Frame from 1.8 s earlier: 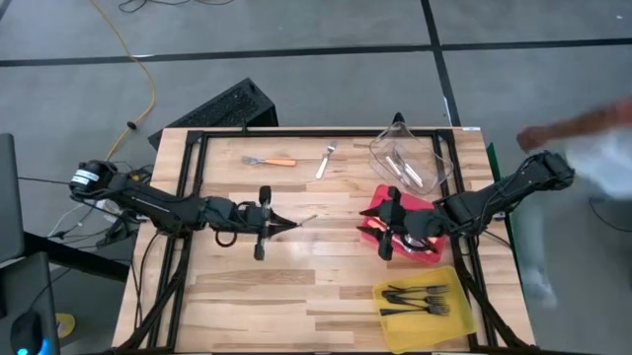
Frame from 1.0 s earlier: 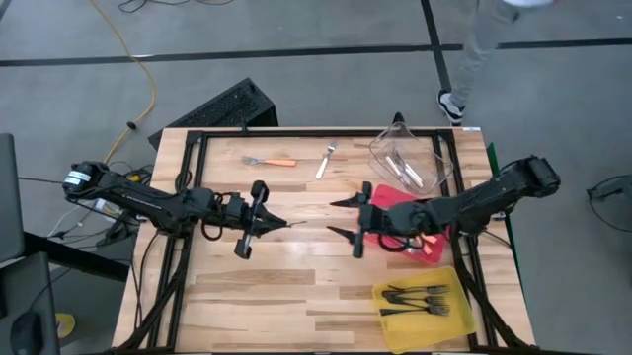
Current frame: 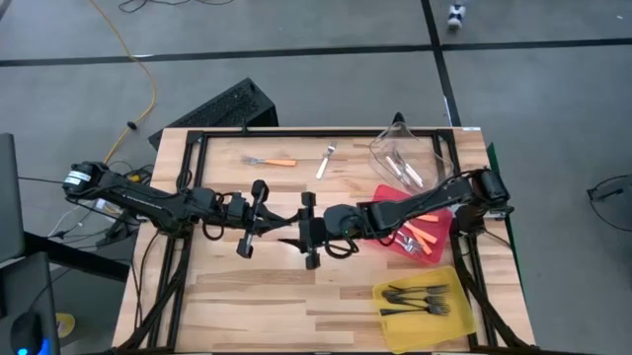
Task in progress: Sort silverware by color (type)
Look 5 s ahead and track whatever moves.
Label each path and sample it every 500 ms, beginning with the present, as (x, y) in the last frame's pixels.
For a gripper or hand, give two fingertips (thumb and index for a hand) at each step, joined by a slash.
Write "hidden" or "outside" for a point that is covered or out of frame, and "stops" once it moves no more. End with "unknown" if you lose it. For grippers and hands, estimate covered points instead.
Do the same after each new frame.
black metal fork: (290, 224) (290, 224) (293, 225) (330, 232) (380, 263) (403, 299) (405, 303) (401, 299) (404, 308) (406, 313) (407, 314)
robot's left gripper: (288, 222)/(288, 222) (288, 222)/(288, 222) (288, 222)/(286, 233) (290, 214)/(288, 232) (290, 210)/(290, 228) stops
robot's right gripper: (279, 238)/(278, 222) (279, 227)/(279, 226) (286, 226)/(286, 226) (328, 228)/(328, 228) (386, 265)/(386, 264) (402, 292)/(402, 291) (405, 296)/(405, 295) (400, 288)/(400, 288) (398, 299)/(399, 299) (404, 309)/(404, 308) (407, 307)/(408, 302)

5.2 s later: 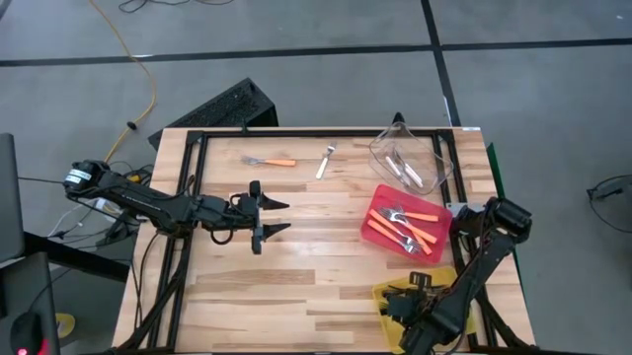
robot's left gripper: (289, 207)/(291, 224) (287, 194)/(291, 208) (277, 162)/(282, 176) (269, 148)/(272, 161) (271, 142)/(273, 154) (275, 154)/(275, 165) (273, 160)/(273, 172) (271, 165)/(272, 170) (270, 167)/(270, 168) (271, 161)/(271, 162) (279, 153)/(279, 154)
robot's right gripper: (406, 309)/(407, 299) (399, 286)/(402, 271) (388, 253)/(392, 236) (380, 242)/(384, 225) (377, 235)/(382, 219) stops

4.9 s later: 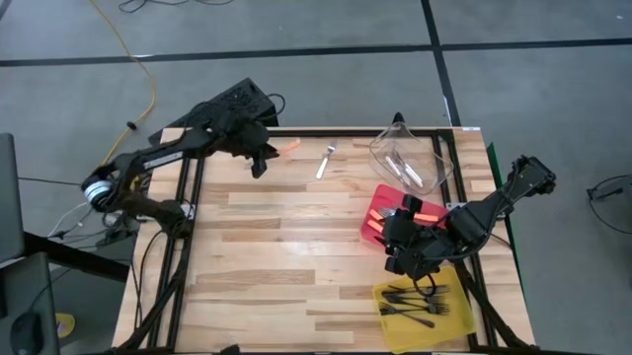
orange-handled fork: (273, 155) (271, 166) (263, 194) (249, 224) (242, 234) (248, 238) (254, 242) (276, 233) (304, 220) (331, 208) (366, 212)
robot's left gripper: (278, 154)/(278, 155) (273, 163)/(273, 164) (268, 192)/(268, 193) (254, 225)/(253, 227) (250, 236)/(249, 238) (255, 242)/(254, 244) (259, 243)/(258, 245) (261, 245)/(260, 247) (264, 239)/(259, 248) (271, 219)/(266, 237) (264, 206)/(260, 223)
robot's right gripper: (375, 236)/(380, 220) (365, 238)/(371, 222) (324, 243)/(326, 225) (301, 231)/(299, 213) (279, 237)/(275, 218) (265, 254)/(256, 231) (257, 262)/(246, 241) (254, 255)/(251, 249) (259, 256)/(256, 252) (316, 212)/(317, 208) (380, 202)/(383, 199)

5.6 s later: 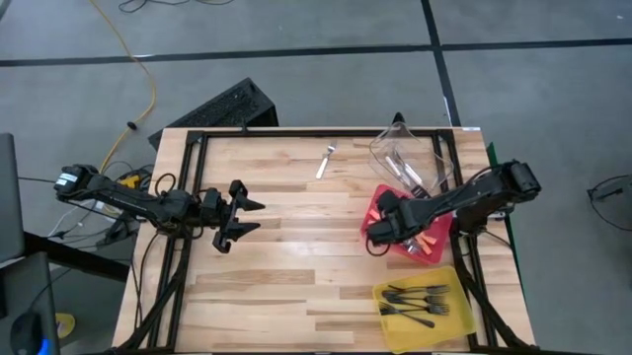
robot's left gripper: (265, 207)/(261, 223) (266, 204)/(263, 220) (268, 185)/(273, 196) (289, 166)/(297, 175) (317, 155)/(326, 164) (318, 155)/(327, 163) (324, 152)/(331, 161) (323, 143)/(329, 151) (320, 138)/(327, 145) (315, 139)/(322, 146) (315, 154)/(321, 162)
robot's right gripper: (396, 205)/(399, 202) (392, 208)/(397, 203) (381, 210)/(389, 202) (376, 208)/(385, 199) (377, 213)/(385, 204) (377, 214)/(385, 205) (377, 214)/(385, 205) (377, 214)/(385, 205) (377, 214)/(385, 205) (372, 198)/(380, 189) (369, 197)/(377, 188)

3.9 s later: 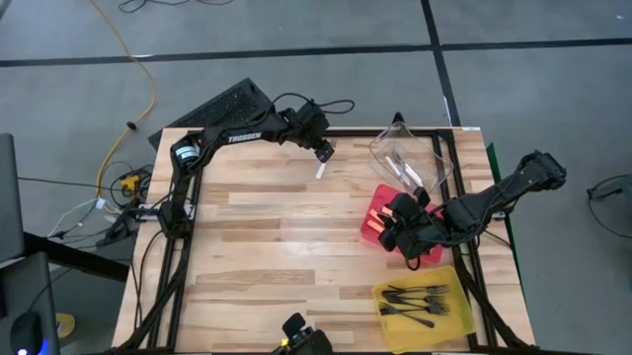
human hand: outside outside outside outside outside outside (338, 350)/(338, 337) (346, 346)/(350, 331) (351, 348)/(354, 334) outside outside
robot's left gripper: (321, 140)/(328, 147) (315, 139)/(322, 146) (316, 147)/(322, 154) (304, 157)/(308, 167) (274, 156)/(277, 171) (252, 154)/(257, 169) (251, 150)/(257, 164) (251, 150)/(256, 165) (250, 151)/(256, 165) (273, 148)/(278, 159) (298, 134)/(298, 134)
robot's right gripper: (377, 214)/(385, 205) (372, 199)/(381, 191) (371, 198)/(380, 190) (346, 172)/(354, 164) (323, 174)/(324, 162) (330, 175)/(325, 165) (326, 160)/(321, 151) (327, 147)/(327, 146) (330, 159)/(330, 159) (333, 151)/(333, 151) (363, 147)/(363, 147)

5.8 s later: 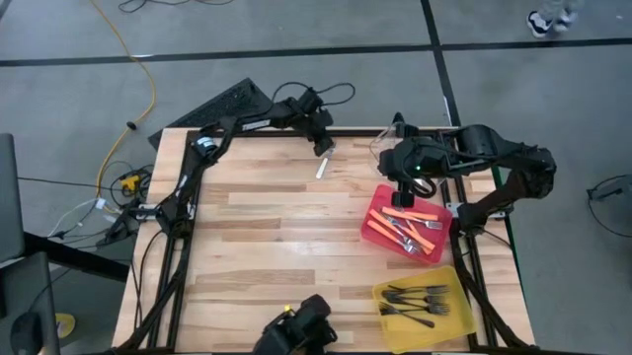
robot's left gripper: (334, 145)/(334, 145) (326, 152)/(326, 152) (331, 120)/(331, 120) (338, 141)/(338, 141) (320, 148)/(320, 148) (302, 155)/(302, 155) (265, 107)/(265, 107) (207, 118)/(207, 118) (206, 129)/(206, 130) stops
robot's right gripper: (379, 169)/(379, 168) (380, 172)/(380, 171) (381, 171)/(381, 170) (381, 171)/(381, 170) (383, 175)/(383, 175) (380, 162)/(381, 159) (337, 168)/(339, 155) (319, 199)/(317, 184) (318, 194)/(318, 179) (318, 186)/(319, 180) (318, 180)/(318, 180)

